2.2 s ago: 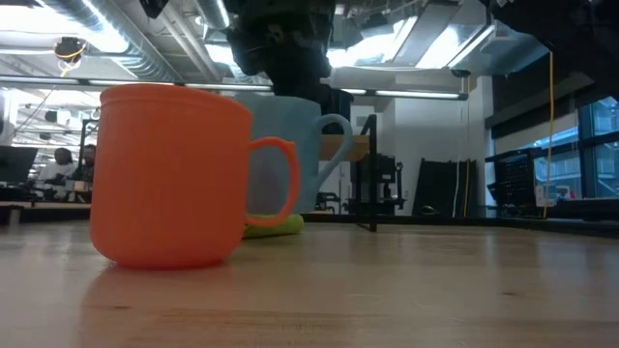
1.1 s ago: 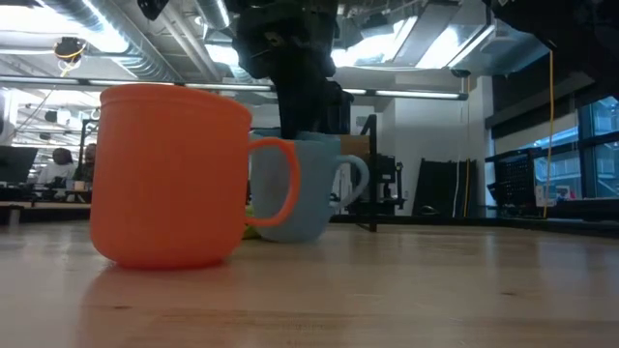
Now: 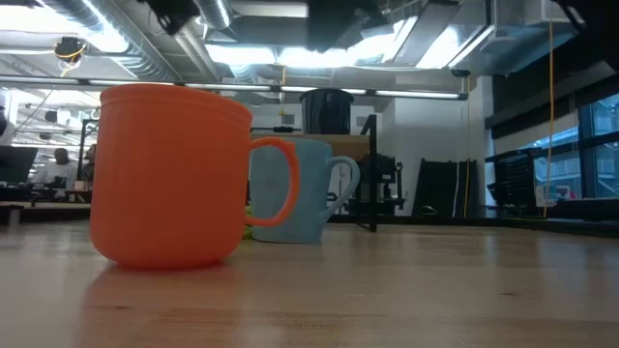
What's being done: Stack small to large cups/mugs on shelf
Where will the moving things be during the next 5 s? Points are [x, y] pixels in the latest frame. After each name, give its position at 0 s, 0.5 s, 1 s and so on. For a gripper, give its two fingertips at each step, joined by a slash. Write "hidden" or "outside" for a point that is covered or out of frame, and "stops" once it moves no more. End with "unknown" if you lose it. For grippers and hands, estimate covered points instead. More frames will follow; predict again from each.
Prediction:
light blue mug: [295, 190] [295, 190] [295, 190] [295, 190] [295, 190] [295, 190] [295, 190] [295, 190] [291, 190] [280, 188] [278, 187]
robot's left gripper: [196, 12]/[196, 11] [240, 75]/[239, 73] [262, 67]/[261, 62] [262, 89]/[261, 85] [225, 90]/[223, 86] [203, 85]/[201, 80] [186, 100]/[184, 95] [188, 94]/[186, 89] [185, 102]/[183, 97] stops
robot's right gripper: [310, 54]/[319, 57] [357, 3]/[367, 7] outside/[368, 3] [382, 49]/[392, 52] [379, 132]/[379, 132] [344, 175]/[344, 175] [349, 179]/[349, 179] [332, 183]/[333, 183] [326, 184]/[326, 184] [311, 176]/[311, 176] [305, 173]/[305, 173]

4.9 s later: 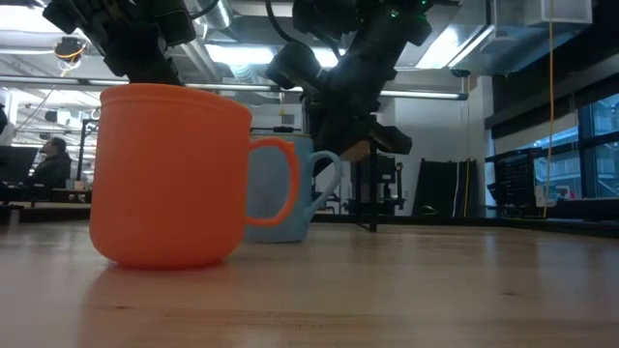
light blue mug: [280, 188] [270, 185] [277, 189] [277, 190] [270, 190] [255, 189] [243, 189] [237, 189] [215, 189] stops
yellow-green toy vegetable: hidden hidden hidden hidden hidden hidden [215, 224] [211, 224] [197, 223] stops
robot's left gripper: [183, 99]/[181, 95] [182, 98]/[180, 93] [182, 98]/[180, 93] [182, 98]/[180, 93] [184, 96]/[182, 91] [184, 96]/[182, 91] [184, 96]/[182, 91] [182, 94]/[179, 89] [179, 91]/[176, 86] [175, 93]/[172, 88] [170, 80]/[166, 76]
robot's right gripper: [309, 175]/[310, 176] [294, 166]/[294, 166] [315, 178]/[315, 178] [336, 187]/[337, 187] [315, 177]/[316, 177] [293, 164]/[294, 164] [291, 162]/[291, 162] [295, 164]/[295, 165] [262, 161]/[262, 161] [291, 170]/[291, 170] [290, 120]/[301, 125]

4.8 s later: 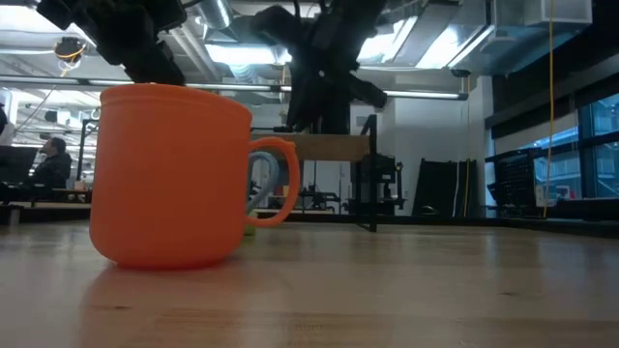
light blue mug: [214, 189] [214, 189] [214, 189] [214, 189] [214, 189] [214, 189] [214, 189] [221, 185] [228, 181] [225, 180] [210, 144]
robot's left gripper: [176, 80]/[173, 75] [166, 73]/[162, 69] [156, 80]/[152, 75] [145, 90]/[141, 86] [141, 90]/[137, 85] [137, 118]/[133, 113] [145, 120]/[141, 115] [145, 121]/[141, 115] [148, 122]/[145, 117] [153, 117]/[150, 111] [157, 113]/[155, 107]
robot's right gripper: [290, 130]/[296, 133] [295, 120]/[310, 127] [279, 114]/[295, 124] [282, 117]/[298, 129] [259, 123]/[275, 135] [245, 131]/[262, 144] [236, 151]/[254, 164] [246, 159]/[262, 169] [254, 167]/[259, 170] [251, 167]/[255, 169] [235, 140]/[238, 142]

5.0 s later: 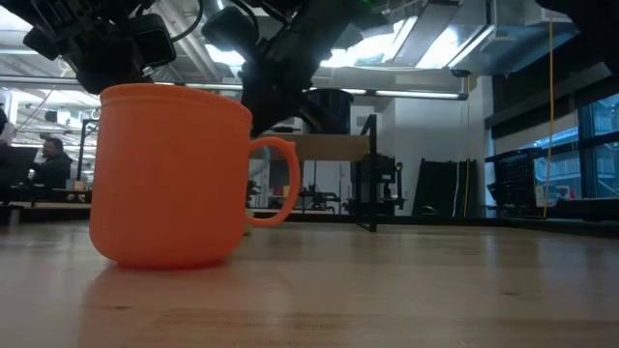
light blue mug: [210, 144] [217, 142] [222, 134] [228, 84] [247, 82] [253, 84] [251, 80] [247, 77] [252, 94] [264, 123] [280, 156]
robot's left gripper: [157, 113]/[155, 107] [161, 115]/[158, 110] [163, 117]/[161, 112] [170, 118]/[168, 114] [199, 93]/[198, 88] [209, 91]/[208, 86] [201, 101]/[201, 98] [204, 99]/[204, 96] [182, 101]/[182, 98] [176, 85]/[175, 81] [168, 88]/[167, 85]
robot's right gripper: [235, 140]/[238, 142] [240, 134]/[243, 136] [245, 137]/[248, 139] [244, 90]/[247, 92] [270, 73]/[272, 75] [262, 68]/[263, 69] [269, 76]/[270, 77] [272, 80]/[273, 81] [251, 50]/[252, 52] [284, 98]/[287, 100] [292, 139]/[295, 141]

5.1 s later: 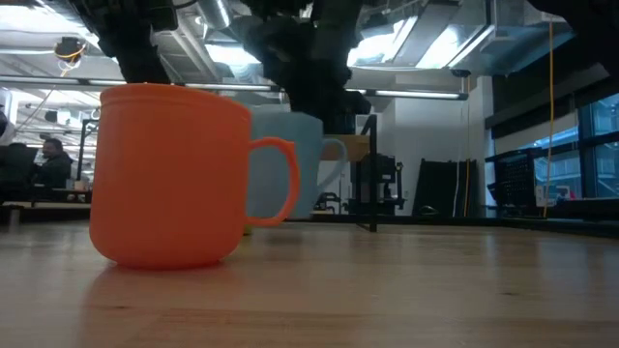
light blue mug: [285, 164] [283, 176] [279, 188] [279, 189] [279, 189] [279, 189] [279, 189] [276, 189] [260, 187] [235, 175] hidden
yellow-green toy vegetable: [194, 223] [194, 223] hidden hidden hidden hidden hidden hidden hidden hidden [131, 224]
robot's left gripper: [168, 88]/[167, 85] [170, 82]/[169, 78] [172, 87]/[171, 83] [183, 80]/[181, 76] [181, 97]/[178, 93] [219, 107]/[213, 107] [246, 121]/[234, 121] [235, 133]/[221, 133] [230, 168]/[216, 168] [201, 171]/[197, 171] [147, 167]/[144, 167]
robot's right gripper: [299, 146]/[302, 148] [295, 146]/[300, 148] [290, 155]/[296, 157] [284, 145]/[292, 149] [287, 111]/[296, 115] [325, 66]/[335, 70] [356, 47]/[377, 52] [361, 46]/[383, 50] stops

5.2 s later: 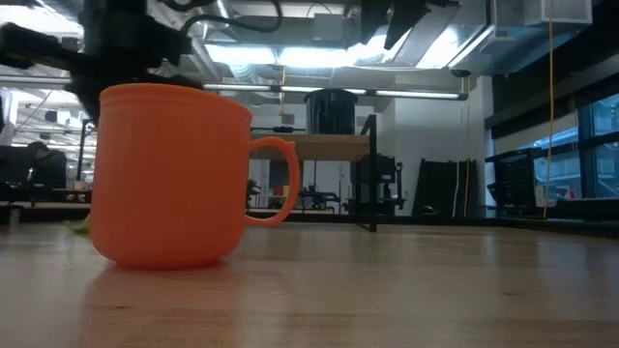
light blue mug: hidden [129, 159] [105, 161] [92, 165] [80, 165] [56, 175] [45, 180] [45, 180] [45, 180] [49, 180] [64, 181]
robot's left gripper: [124, 157]/[121, 157] [80, 136]/[76, 135] [56, 152]/[53, 151] [43, 153]/[38, 152] [35, 150]/[28, 149] [12, 157]/outside [16, 138]/outside [20, 129]/outside [26, 131]/[2, 124] [23, 149]/[0, 144] [50, 150]/[29, 145]
robot's right gripper: [365, 47]/[386, 51] [365, 48]/[387, 51] [352, 40]/[376, 49] [308, 46]/[335, 62] [306, 50]/[333, 67] [306, 50]/[333, 67] [303, 37]/[328, 54] [303, 35]/[327, 52] [308, 39]/[333, 55] [321, 24]/[345, 46] outside

